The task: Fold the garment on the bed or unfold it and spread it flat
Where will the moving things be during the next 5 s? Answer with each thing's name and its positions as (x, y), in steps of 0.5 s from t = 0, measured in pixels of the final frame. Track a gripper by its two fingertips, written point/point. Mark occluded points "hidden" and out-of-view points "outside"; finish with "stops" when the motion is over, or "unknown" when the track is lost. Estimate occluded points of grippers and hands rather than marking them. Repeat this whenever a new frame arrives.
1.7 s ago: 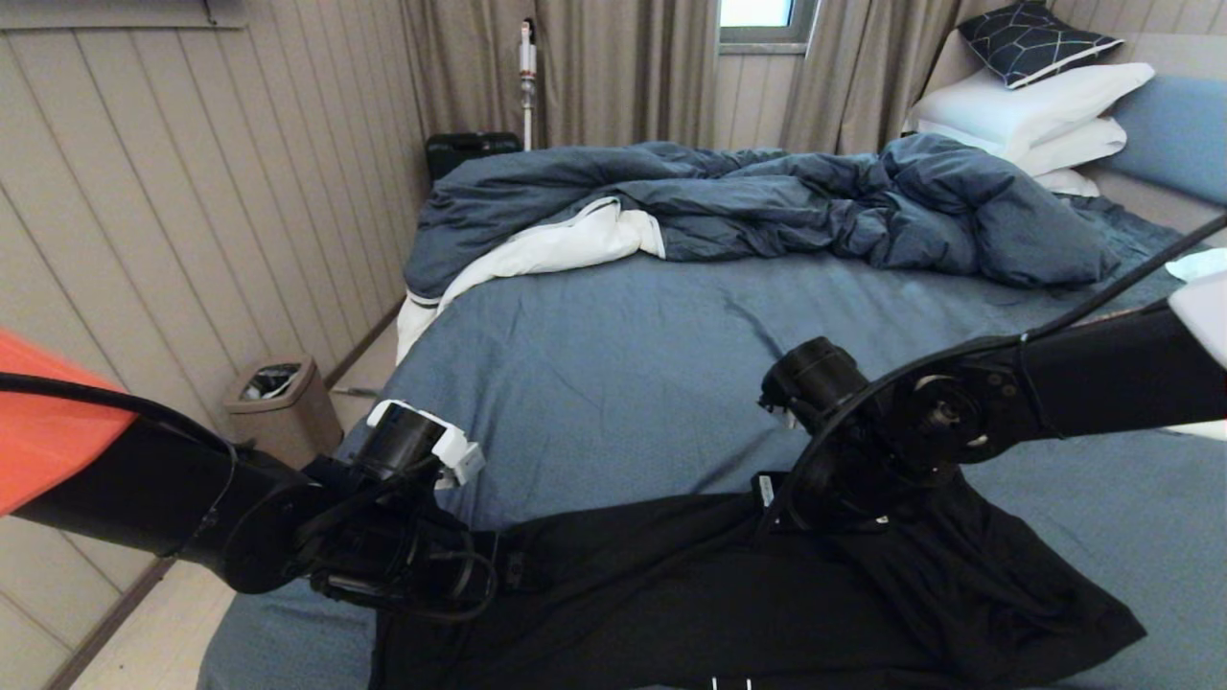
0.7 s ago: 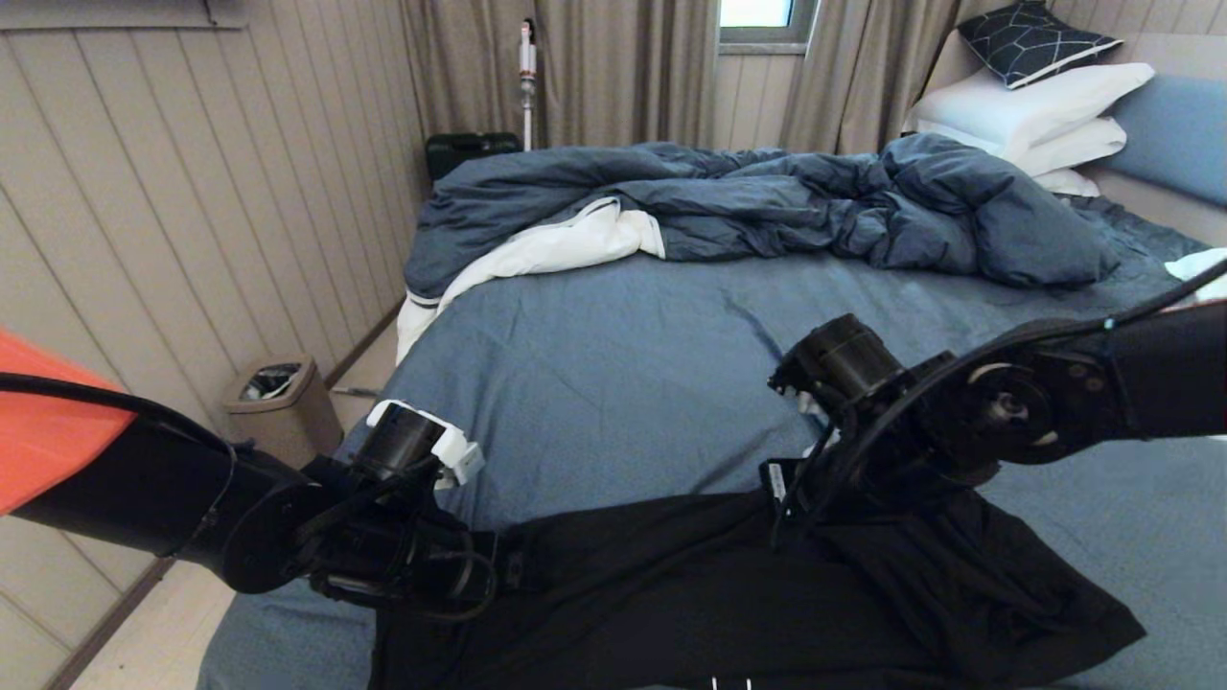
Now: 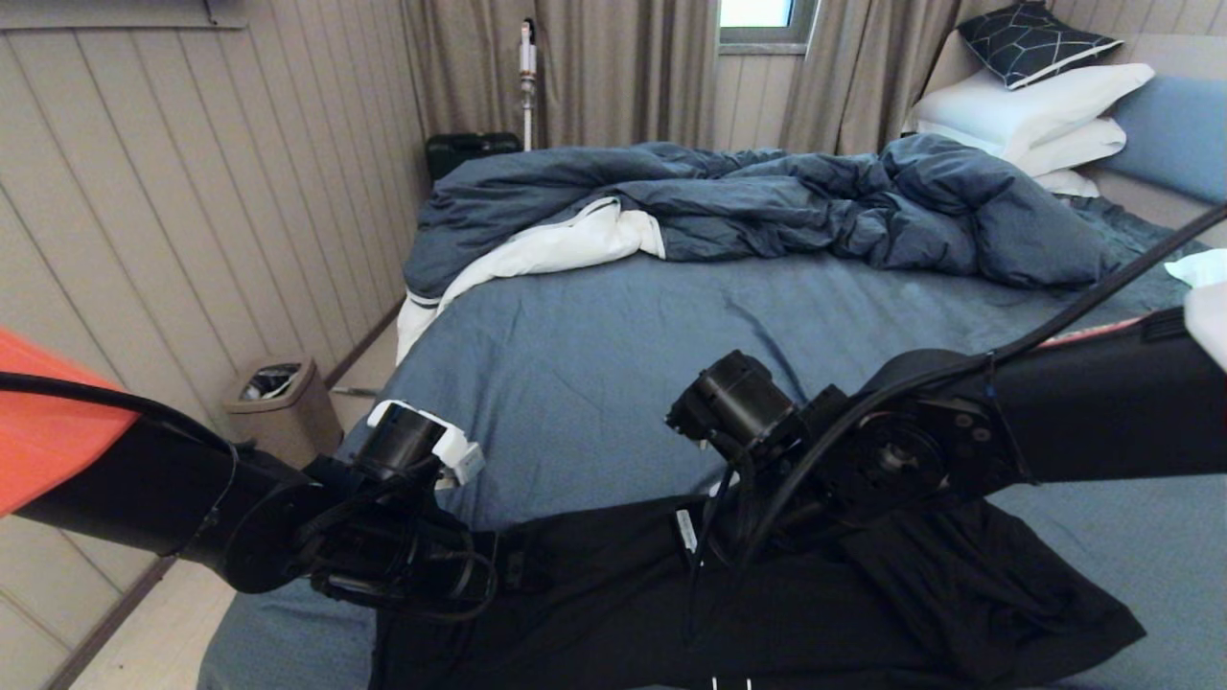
robot's left gripper: (452, 598)/(536, 600) (452, 599)/(536, 601) (452, 599)/(536, 601) (452, 600)/(536, 602) (453, 602)/(537, 604) (453, 603)/(536, 605) (452, 603)/(536, 605) (452, 603)/(536, 605) (453, 603)/(536, 605) (448, 591)/(533, 593) (405, 524)/(452, 518)
robot's right gripper: (704, 555)/(707, 554) (677, 571)/(730, 554) (654, 570)/(730, 547) (656, 558)/(735, 538) (697, 545)/(700, 544) (711, 531)/(713, 531) (749, 576)/(752, 575) (760, 627)/(763, 626) (748, 644)/(796, 625) (751, 601)/(837, 573) (894, 526)/(958, 520)

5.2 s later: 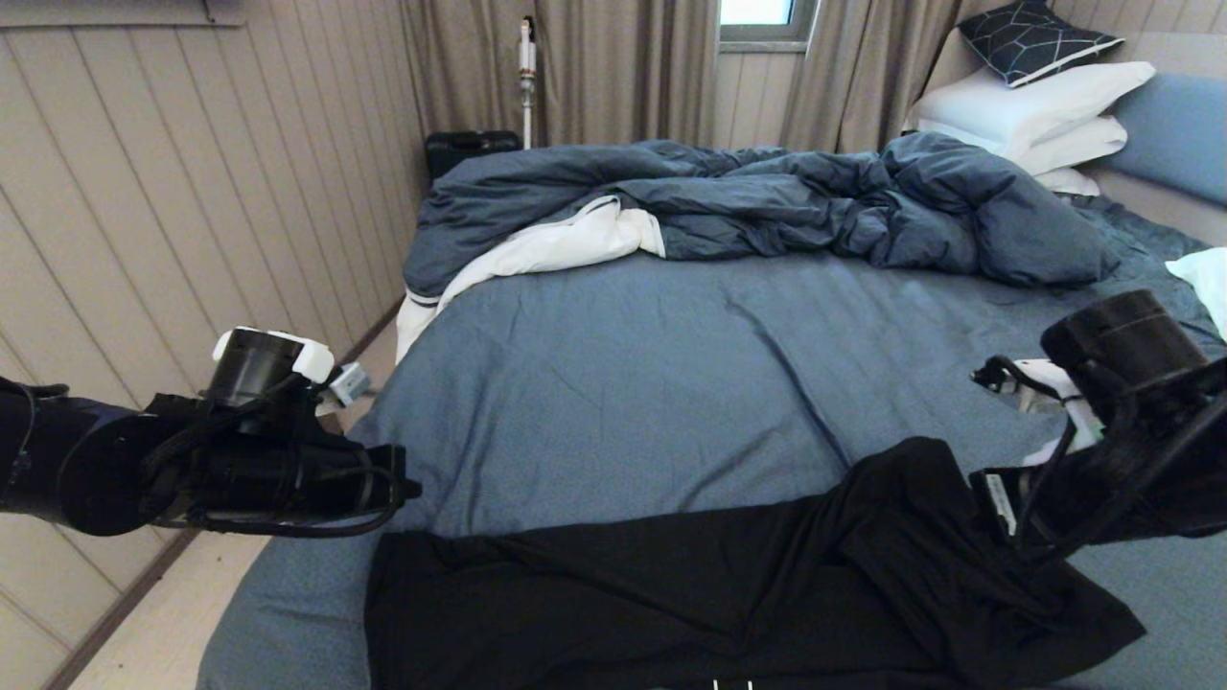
robot's left gripper: (408, 508)/(420, 506) (415, 516)/(417, 515) (419, 523)/(420, 523) (420, 526)/(422, 526) (422, 529)/(424, 529) stops
robot's right gripper: (973, 530)/(990, 529) (1034, 512)/(1038, 512) (930, 430)/(933, 430) (968, 458)/(972, 458) (1013, 470)/(1016, 471) (969, 459)/(972, 459) (963, 464)/(966, 464) (946, 462)/(1002, 466) (906, 474)/(961, 476) (928, 477)/(931, 477) (994, 506)/(998, 506)

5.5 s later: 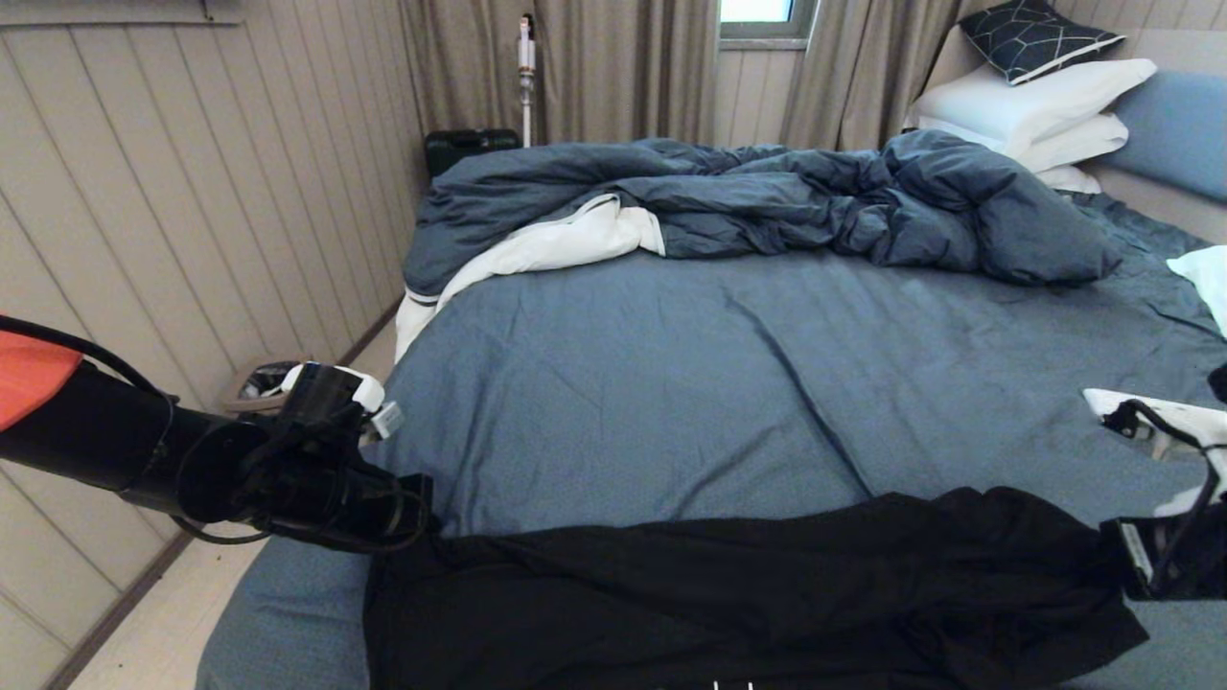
black printed T-shirt: (769, 600) (768, 602) (767, 604) (767, 604) (766, 604) (762, 604) (763, 603) (777, 599) (790, 596) (862, 593) (974, 590)
robot's right gripper: (1093, 587)/(1097, 587) (1098, 619)/(1102, 619) (1079, 607)/(1095, 606) (1036, 583)/(1110, 579) (1026, 572)/(1121, 566) (968, 560)/(1057, 556) (918, 584)/(1003, 578) (922, 588)/(968, 583) (974, 550)/(983, 549) (1060, 537)/(1069, 537) (1212, 534)/(1223, 537)

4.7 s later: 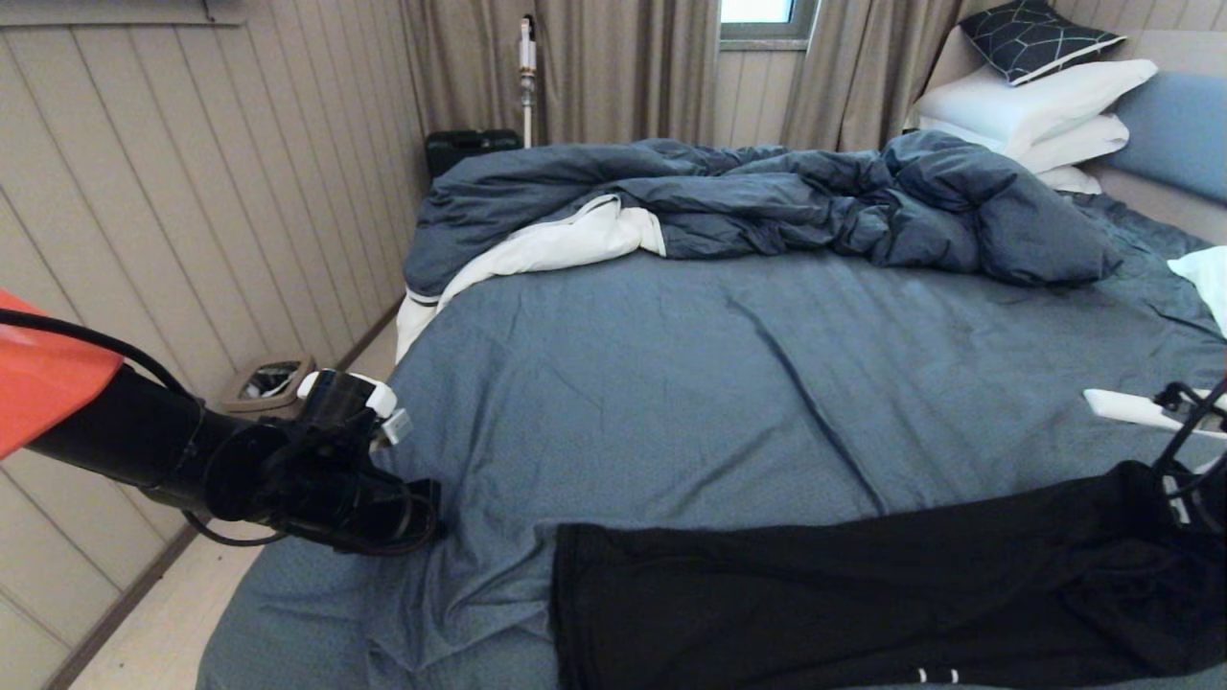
black printed T-shirt: (926, 592) (1016, 589) (979, 573) (925, 567) (878, 580) (860, 590) (851, 593) (841, 592) stops
robot's right gripper: (1138, 541)/(1148, 542) outside (1113, 479)/(1122, 481) (930, 479)/(938, 478) (794, 512)/(801, 509) (742, 538)/(787, 514) (758, 472)/(823, 452) (891, 482)/(894, 482) (818, 543)/(820, 542) (730, 617)/(733, 615) (691, 614)/(693, 611)

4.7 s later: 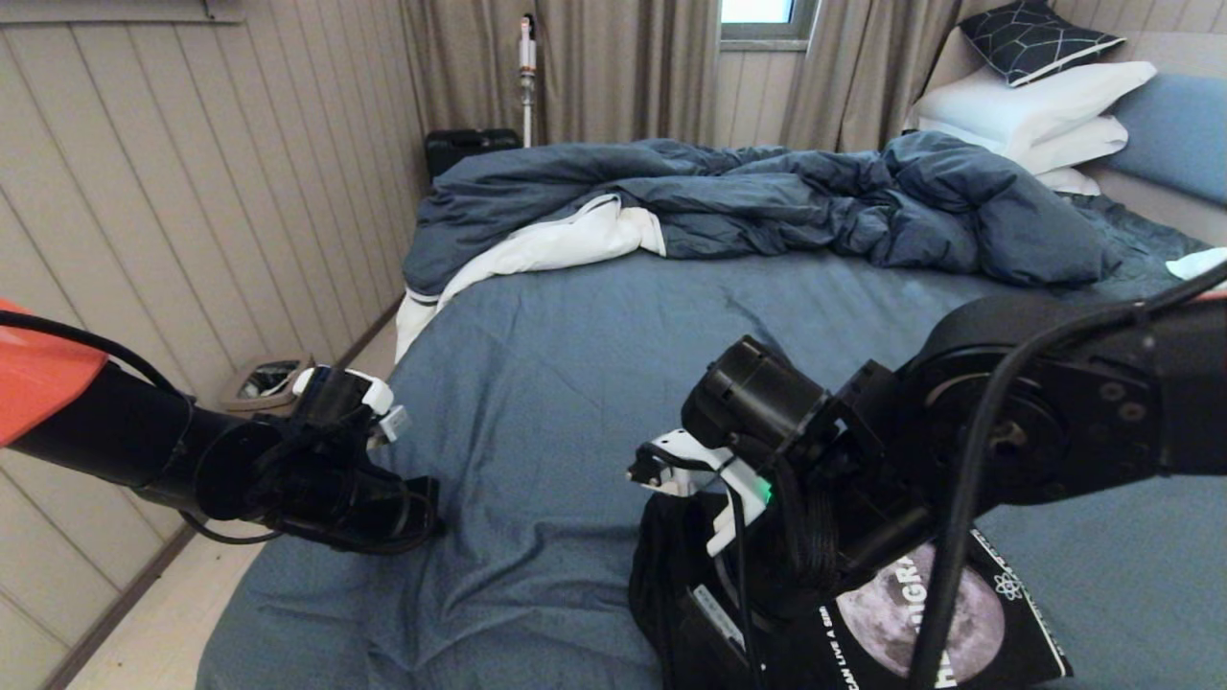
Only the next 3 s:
robot's left gripper: (433, 544)/(435, 543) (433, 541)/(435, 541) (404, 500)/(406, 500) (134, 533)/(137, 532) outside outside outside
robot's right gripper: (699, 637)/(702, 634) (716, 565)/(718, 563) (905, 444)/(907, 444) outside outside outside outside

